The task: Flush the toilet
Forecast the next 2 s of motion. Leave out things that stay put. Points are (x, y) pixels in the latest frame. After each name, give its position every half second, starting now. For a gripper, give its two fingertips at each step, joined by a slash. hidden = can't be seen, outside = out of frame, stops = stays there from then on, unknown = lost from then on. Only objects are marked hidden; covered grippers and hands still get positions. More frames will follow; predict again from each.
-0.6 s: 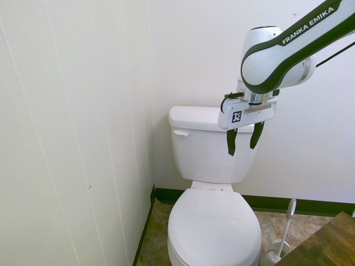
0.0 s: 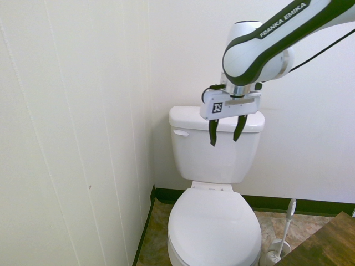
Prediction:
robot gripper: (214, 146)/(235, 141) (176, 132)/(199, 131) (171, 130)/(189, 130) (172, 129)/(181, 129) (175, 130)/(176, 130)

